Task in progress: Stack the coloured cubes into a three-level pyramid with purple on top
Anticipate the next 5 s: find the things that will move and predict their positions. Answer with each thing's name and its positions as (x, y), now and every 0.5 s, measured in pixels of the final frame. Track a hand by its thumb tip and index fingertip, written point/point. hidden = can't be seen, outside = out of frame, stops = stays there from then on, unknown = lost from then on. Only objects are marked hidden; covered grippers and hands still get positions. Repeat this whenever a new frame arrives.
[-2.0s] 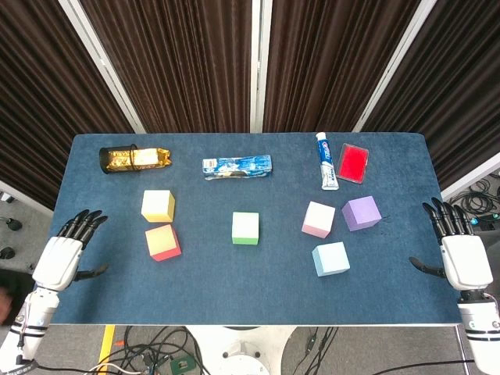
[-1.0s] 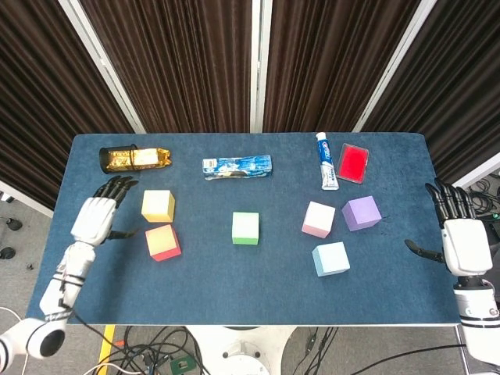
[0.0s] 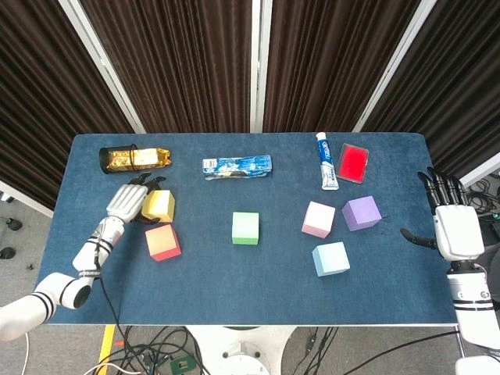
yellow cube: (158, 206) (172, 204) (198, 217) (207, 226) (212, 226) stops
left robot hand: (159, 220)/(166, 179) (174, 216)/(180, 176) (201, 230)/(209, 190) (210, 239)/(216, 199) (216, 238)/(221, 200) (220, 239)/(226, 202) stops
right robot hand: (401, 230)/(418, 173) (403, 224)/(421, 166) (406, 221)/(427, 163) (413, 226)/(434, 170) stops

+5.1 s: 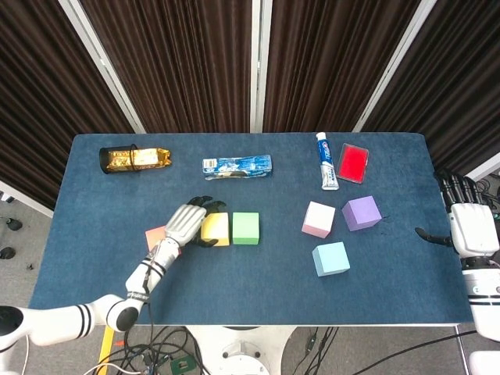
pink cube: (318, 220) (318, 220) (318, 220) (318, 220) (318, 220) (318, 220) (318, 220) (318, 220) (312, 215) (295, 224) (280, 227)
left robot hand: (218, 240)/(226, 205) (221, 240)/(230, 205) (223, 240)/(231, 205) (223, 241)/(232, 206) (213, 241)/(223, 202) (198, 241)/(207, 193) (133, 229)/(128, 180) (111, 232)/(102, 185) stops
right robot hand: (416, 228)/(434, 173) (416, 229)/(434, 173) (417, 230)/(435, 174) (417, 229)/(437, 174) (406, 230)/(421, 175) (386, 231)/(392, 175) (334, 235)/(330, 180) (320, 231)/(325, 183) (313, 227)/(315, 178) (298, 236)/(284, 190) (284, 238)/(265, 193)

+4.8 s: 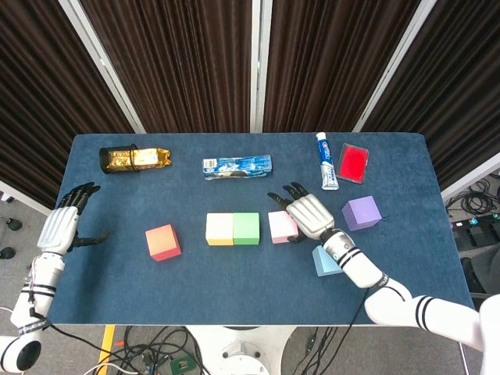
pink cube: (283, 227) (275, 227) stops
red cube: (163, 242) (163, 242) (163, 242) (163, 242) (163, 242) (163, 242) (163, 242) (163, 242) (164, 237) (157, 228) (146, 220)
left robot hand: (110, 232)/(101, 187) (108, 233)/(99, 187) (105, 234)/(97, 187) (105, 235)/(96, 188) (107, 236)/(99, 190) (116, 241)/(109, 195) (154, 258)/(148, 213) (166, 257)/(157, 214) (165, 251)/(156, 209) (158, 242)/(147, 200) (147, 233)/(136, 192)
right robot hand: (287, 238)/(268, 194) (280, 237)/(260, 193) (277, 239)/(259, 195) (276, 239)/(258, 194) (277, 239)/(259, 194) (282, 233)/(265, 184) (318, 217)/(312, 162) (332, 216)/(329, 160) (332, 230)/(322, 175) (338, 250)/(321, 198) (344, 270)/(321, 223)

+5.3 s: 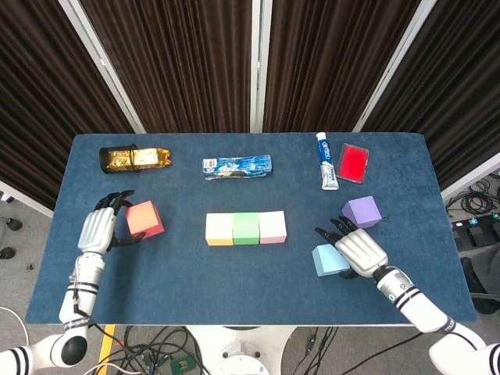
red cube: (145, 220) (154, 215) (187, 214) (207, 213) (216, 215) (224, 220) stops
light blue cube: (330, 259) (330, 236) (347, 203) (365, 193) (376, 193) (382, 197) (382, 198) (385, 200) stops
left robot hand: (145, 233)/(134, 191) (154, 228)/(145, 184) (185, 226)/(182, 182) (206, 225)/(202, 182) (216, 227)/(213, 184) (223, 233)/(224, 189) stops
right robot hand: (339, 273)/(316, 229) (336, 252)/(322, 199) (353, 220)/(350, 160) (370, 209)/(373, 150) (380, 209)/(386, 150) (387, 213)/(393, 153) (387, 213)/(393, 155) (389, 215)/(395, 157) (389, 216)/(395, 159) stops

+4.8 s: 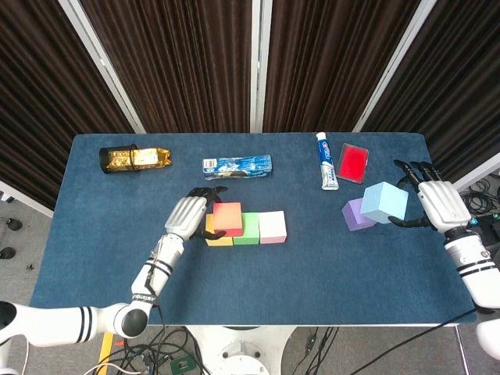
light blue cube: (384, 202) (383, 203) (382, 204) (382, 204) (381, 205) (352, 207) (302, 216) (286, 219) (273, 220) (263, 220) (259, 219)
left robot hand: (226, 232)/(227, 188) (226, 232)/(227, 188) (225, 233)/(227, 189) (225, 233)/(228, 190) (224, 233)/(228, 191) (179, 230)/(175, 184) (106, 214)/(89, 170) (90, 222)/(70, 180) (85, 226)/(65, 184) (84, 230)/(64, 189) (82, 232)/(63, 190)
right robot hand: (388, 217)/(394, 161) (387, 218)/(393, 162) (386, 218)/(391, 162) (386, 218)/(390, 162) (385, 219)/(390, 162) (357, 221)/(354, 165) (310, 229)/(291, 177) (294, 230)/(273, 182) (279, 232)/(255, 184) (268, 230)/(243, 184) (263, 229)/(239, 184)

